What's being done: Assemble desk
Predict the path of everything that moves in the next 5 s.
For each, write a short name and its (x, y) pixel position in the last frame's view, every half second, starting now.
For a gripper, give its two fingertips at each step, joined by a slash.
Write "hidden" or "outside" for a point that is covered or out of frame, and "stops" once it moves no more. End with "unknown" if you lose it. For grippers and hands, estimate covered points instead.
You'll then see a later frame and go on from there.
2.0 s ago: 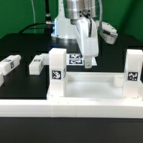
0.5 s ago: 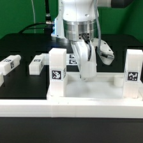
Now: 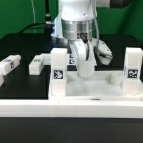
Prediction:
white desk top with two attached legs: (95, 82) (95, 82) (90, 79) (86, 78) (86, 76) (88, 74) (87, 73) (86, 71) (79, 71) (70, 71) (74, 75)
gripper: (81, 75)/(81, 77) (80, 75)/(80, 77) (71, 73)/(72, 74) (65, 73)/(66, 74) (60, 73)/(62, 74) (61, 74)/(63, 75) (60, 76)/(63, 76) (61, 77)/(63, 77) (63, 81)/(64, 80) (65, 83)/(66, 82) (72, 88)/(73, 87)

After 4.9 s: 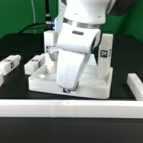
white desk top with two attached legs: (72, 74) (79, 76) (85, 77) (91, 79) stops
gripper: (73, 88)/(74, 87) (72, 89)/(73, 87) (90, 93)/(90, 91) (100, 100)/(100, 98) (97, 95)/(97, 88) (86, 71)/(86, 59) (82, 72)/(83, 60) (65, 72)/(73, 60) (37, 60)/(56, 52) (12, 43)/(37, 41) (12, 44)/(37, 42)

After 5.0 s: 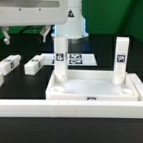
white desk top with two attached legs: (91, 79) (91, 79) (91, 79) (91, 79) (91, 79) (91, 79) (90, 80) (90, 79) (89, 79) (86, 79) (81, 77)
gripper: (12, 44)/(37, 42) (12, 45)/(36, 43) (13, 46)/(38, 44) (19, 46)/(41, 47) (19, 45)/(41, 44) (22, 53)/(44, 52) (19, 59)/(42, 58) (18, 60)/(42, 60) (13, 58)/(35, 57) (15, 53)/(36, 53) (17, 51)/(37, 50)

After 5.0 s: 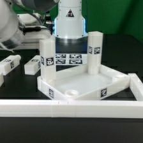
white square desk leg: (35, 64) (35, 64) (35, 64) (35, 64) (35, 64) (34, 64) (33, 64) (32, 60) (32, 51) (32, 43) (36, 37)
gripper: (17, 51)/(37, 50) (18, 54)/(37, 53) (19, 57)/(39, 57) (20, 59)/(39, 59) (20, 61)/(40, 62) (20, 63)/(40, 64) (25, 65)/(35, 65) (25, 61)/(34, 61) (26, 43)/(35, 42) (25, 44)/(35, 43) (29, 36)/(40, 35)

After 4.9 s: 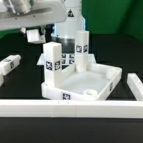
white square desk leg: (36, 36) (34, 41) (47, 38) (60, 37) (70, 39) (93, 38) (106, 37) (112, 40) (115, 42) (115, 44) (116, 45)
gripper: (30, 35)/(40, 34) (27, 37)/(38, 36) (49, 30)/(60, 29) (51, 31)/(62, 30) (65, 31)/(77, 30) (90, 30)/(102, 29) (97, 29)/(109, 28) (107, 30)/(119, 30) (108, 32)/(120, 31) (113, 34)/(123, 34) (111, 37)/(122, 36)

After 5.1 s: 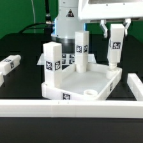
white square desk leg: (116, 46) (114, 48) (114, 50) (115, 52) (114, 51) (114, 51) (114, 51) (114, 51) (114, 51) (114, 51) (113, 51)
gripper: (111, 37)/(121, 37) (110, 39)/(120, 39) (109, 42)/(119, 41) (110, 43)/(120, 43) (104, 44)/(125, 44) (104, 37)/(127, 36) (104, 34)/(127, 33) (103, 39)/(126, 37) (101, 40)/(124, 38) (106, 41)/(120, 40) (108, 40)/(118, 40)

